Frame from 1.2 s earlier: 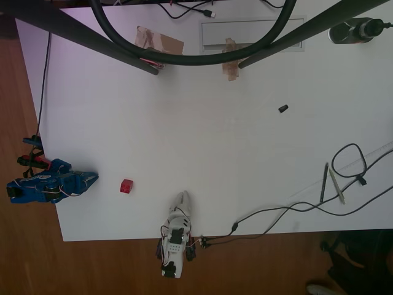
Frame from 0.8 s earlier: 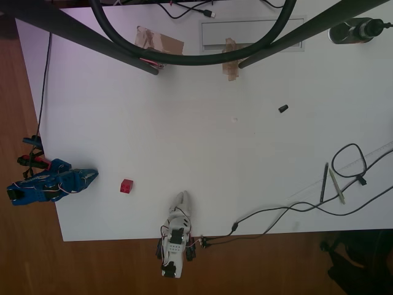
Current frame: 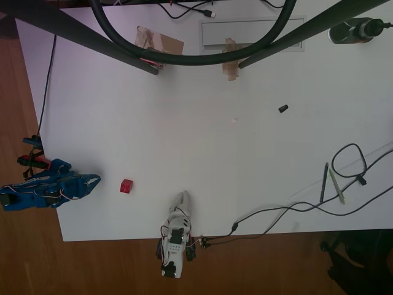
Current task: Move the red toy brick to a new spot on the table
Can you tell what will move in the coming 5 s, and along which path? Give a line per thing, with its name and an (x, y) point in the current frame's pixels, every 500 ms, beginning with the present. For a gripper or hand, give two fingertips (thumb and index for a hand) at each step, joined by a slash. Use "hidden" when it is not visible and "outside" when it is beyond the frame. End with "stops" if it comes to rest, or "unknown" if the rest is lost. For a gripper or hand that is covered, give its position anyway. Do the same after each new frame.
red toy brick: (127, 186) (127, 186) (127, 186) (127, 186) (124, 204) (104, 236) (82, 240) (84, 233) stops
human hand: outside outside outside outside outside (33, 26)/(47, 36) (14, 32)/(32, 40) (23, 23)/(39, 34) outside outside outside
gripper: (103, 178)/(103, 178) (124, 191)/(124, 184) (128, 194)/(129, 184) (127, 189)/(128, 184) (128, 205)/(130, 200) (95, 246)/(100, 243) (79, 235)/(85, 233) (78, 252)/(87, 249) (106, 198)/(106, 196) (100, 176)/(100, 176) (100, 175)/(100, 175)

